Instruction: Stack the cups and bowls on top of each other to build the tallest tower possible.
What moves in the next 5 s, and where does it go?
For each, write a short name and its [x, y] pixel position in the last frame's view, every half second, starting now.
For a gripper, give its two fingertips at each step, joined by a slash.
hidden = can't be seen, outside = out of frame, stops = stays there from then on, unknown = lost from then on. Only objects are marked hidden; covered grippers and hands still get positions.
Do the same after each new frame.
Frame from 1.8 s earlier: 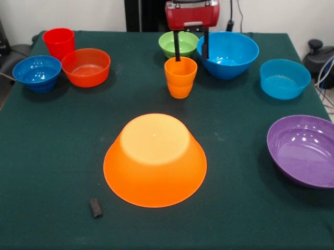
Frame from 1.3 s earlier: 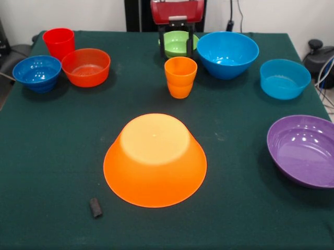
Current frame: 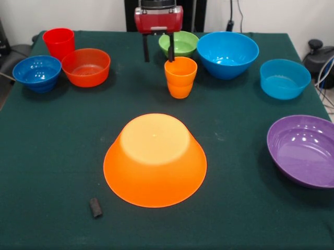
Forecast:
orange cup: [181, 77] [175, 76] stops
gripper: [171, 61]/[153, 61] [172, 61]/[155, 62] [168, 57]/[151, 58] [165, 55]/[147, 56] [166, 55]/[147, 55] [167, 55]/[148, 55] [171, 54]/[153, 55] [179, 41]/[160, 41] [209, 36]/[191, 36] [216, 44]/[198, 45] [207, 54]/[190, 54]

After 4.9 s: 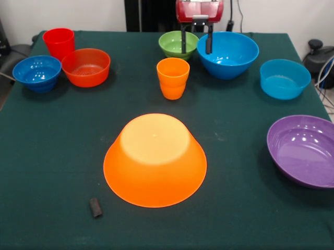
gripper: [208, 53]/[190, 53] [207, 56]/[191, 56] [208, 55]/[192, 54] [208, 53]/[191, 53] [193, 47]/[175, 46] [183, 46]/[164, 45] [190, 48]/[172, 47] [192, 49]/[173, 48] [196, 55]/[178, 55] [197, 58]/[180, 57] [194, 61]/[178, 61]

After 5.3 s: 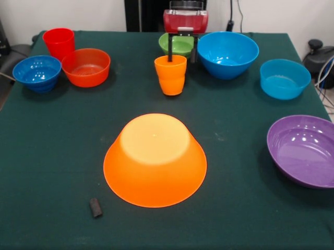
orange cup: [171, 74] [172, 74] [173, 77] [174, 78] [174, 78] [174, 78] [174, 78] [169, 77] [168, 77] [163, 77] [171, 79]
gripper: [192, 62]/[176, 61] [192, 62]/[175, 61] [194, 61]/[177, 61] [195, 65]/[178, 64] [194, 73]/[176, 72] [195, 79]/[177, 78] [193, 86]/[176, 85] [184, 86]/[184, 86] [183, 86]/[183, 86] [179, 79]/[179, 79] [173, 58]/[173, 58]

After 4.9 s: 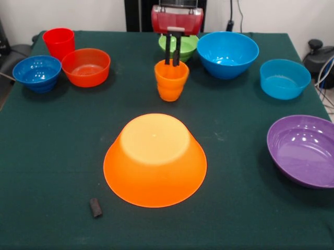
gripper: [174, 63]/[174, 63] [171, 46]/[171, 46] [173, 45]/[173, 45] [186, 46]/[186, 46] [198, 56]/[198, 56] [191, 63]/[191, 63] [191, 64]/[191, 64] [196, 67]/[196, 67] [190, 67]/[190, 67] [182, 68]/[182, 68] [186, 68]/[186, 68]

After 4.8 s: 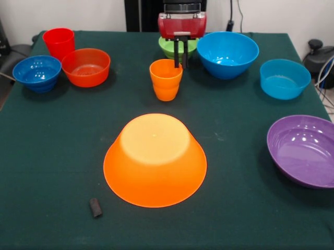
gripper: [183, 67]/[183, 67] [188, 68]/[188, 68] [188, 68]/[188, 68] [188, 68]/[188, 68] [181, 65]/[181, 65] [177, 61]/[177, 61] [192, 61]/[192, 61] [221, 48]/[211, 48] [247, 37]/[227, 36] [251, 36]/[231, 35] [230, 40]/[213, 39]

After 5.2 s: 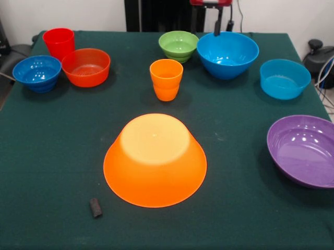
gripper: [215, 34]/[199, 33] [206, 23]/[191, 21] [219, 23]/[204, 22] [212, 30]/[198, 28] [209, 35]/[196, 33] [204, 40]/[191, 38] [199, 41]/[186, 39] [199, 40]/[185, 39] [196, 38]/[183, 37] [195, 39]/[182, 39] [201, 41]/[187, 41]

